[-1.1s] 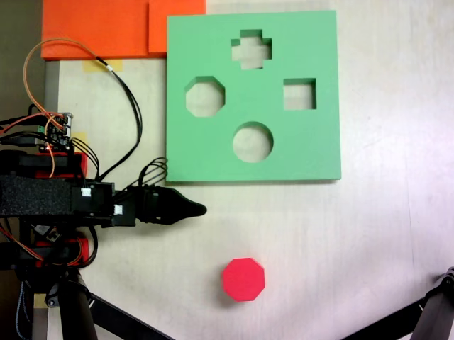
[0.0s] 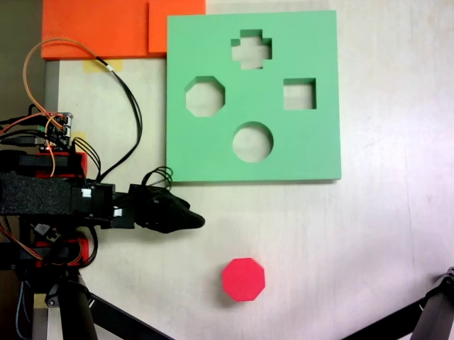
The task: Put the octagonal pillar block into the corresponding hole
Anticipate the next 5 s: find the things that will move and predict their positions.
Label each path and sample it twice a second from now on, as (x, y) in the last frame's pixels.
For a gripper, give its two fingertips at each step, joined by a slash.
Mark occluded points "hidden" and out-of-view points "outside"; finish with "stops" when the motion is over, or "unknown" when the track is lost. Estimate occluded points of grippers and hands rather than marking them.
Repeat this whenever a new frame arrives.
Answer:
red octagonal pillar block: (243, 279) (243, 279) (243, 279) (243, 279) (243, 279) (243, 278) (240, 278) (240, 251) (237, 170) (215, 102) (203, 93)
black robot gripper: (204, 222)/(189, 207) (187, 252)/(180, 218) (189, 277)/(195, 232) (213, 315)/(223, 255) (237, 323)/(243, 259) (239, 310)/(244, 259) (236, 297)/(241, 258) (235, 271)/(239, 231) (230, 192)/(232, 148) (208, 125)/(210, 81) (196, 115)/(200, 72)

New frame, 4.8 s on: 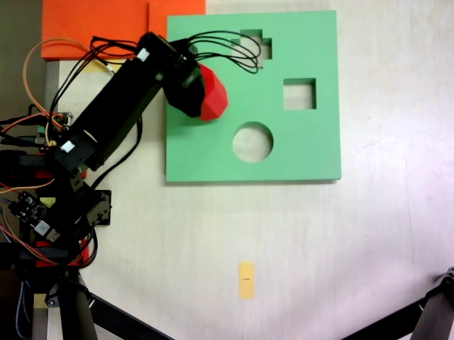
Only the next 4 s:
black robot gripper: (198, 115)/(201, 72) (194, 114)/(198, 72) (194, 110)/(198, 69) (195, 110)/(200, 70) (192, 117)/(199, 70) (194, 120)/(195, 66) (198, 146)/(197, 107) (202, 179)/(200, 159) (206, 212)/(204, 211)

